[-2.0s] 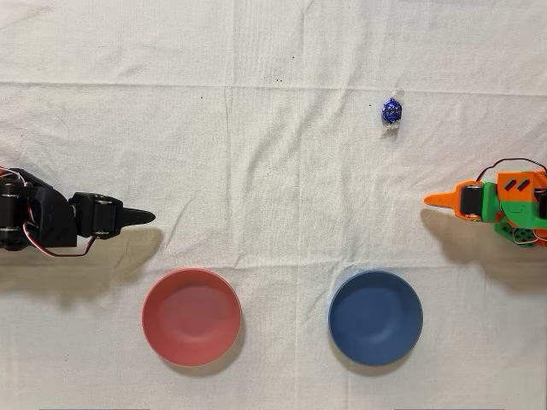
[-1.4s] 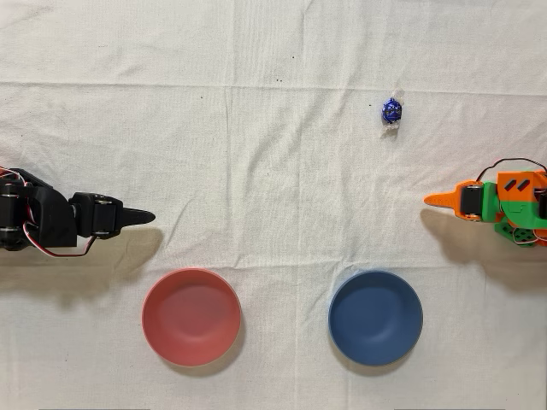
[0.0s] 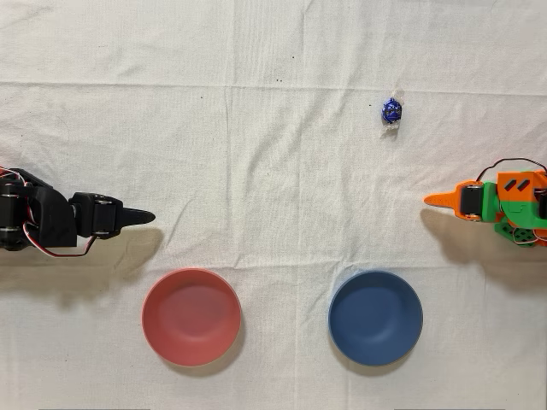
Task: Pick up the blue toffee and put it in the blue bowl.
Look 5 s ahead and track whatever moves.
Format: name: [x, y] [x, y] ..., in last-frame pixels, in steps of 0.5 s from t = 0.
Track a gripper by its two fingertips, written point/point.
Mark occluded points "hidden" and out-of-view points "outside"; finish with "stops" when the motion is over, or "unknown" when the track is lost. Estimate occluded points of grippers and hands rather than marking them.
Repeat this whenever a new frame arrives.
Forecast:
gripper: [424, 201]/[424, 201] [424, 205]/[424, 205] [428, 191]/[428, 191] [431, 166]/[431, 166] [429, 137]/[429, 136] [425, 119]/[416, 100] [416, 115]/[401, 87] [405, 112]/[388, 85] [401, 120]/[383, 95] [395, 123]/[378, 100] [391, 122]/[380, 108]

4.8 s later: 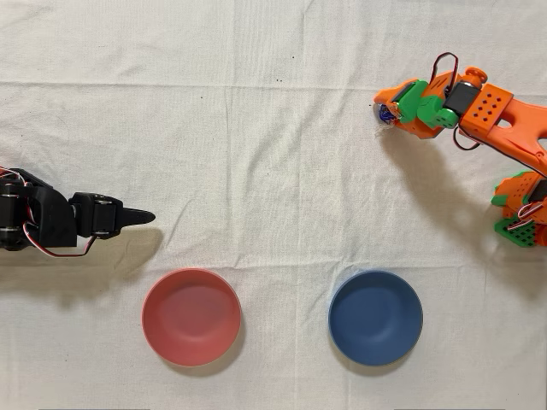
blue wrapped toffee: [387, 111] [388, 111] [387, 114] [379, 160] [373, 229] [362, 302] [382, 331] [385, 329] [363, 322] [351, 324] [351, 325]
gripper: [392, 123]/[377, 103] [392, 122]/[382, 110] [390, 123]/[380, 112] [379, 163]/[368, 156] [373, 229]/[361, 229] [364, 301]/[353, 306] [389, 337]/[378, 345] [391, 326]/[379, 333] [387, 317]/[362, 330] [385, 314]/[350, 331] [386, 282]/[377, 285]

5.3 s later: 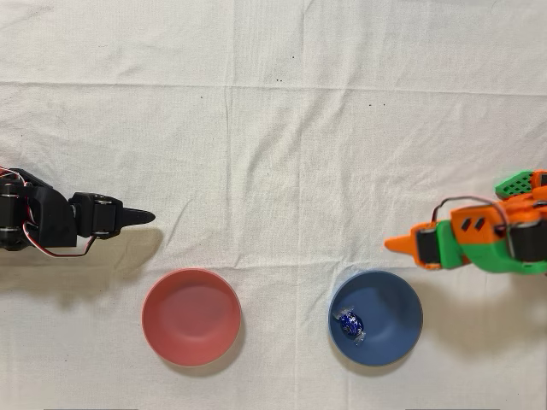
gripper: [389, 245]/[386, 245] [415, 207]/[415, 207] [423, 204]/[423, 204] [414, 211]/[414, 211] [418, 212]/[418, 212] [424, 210]/[424, 210] stops

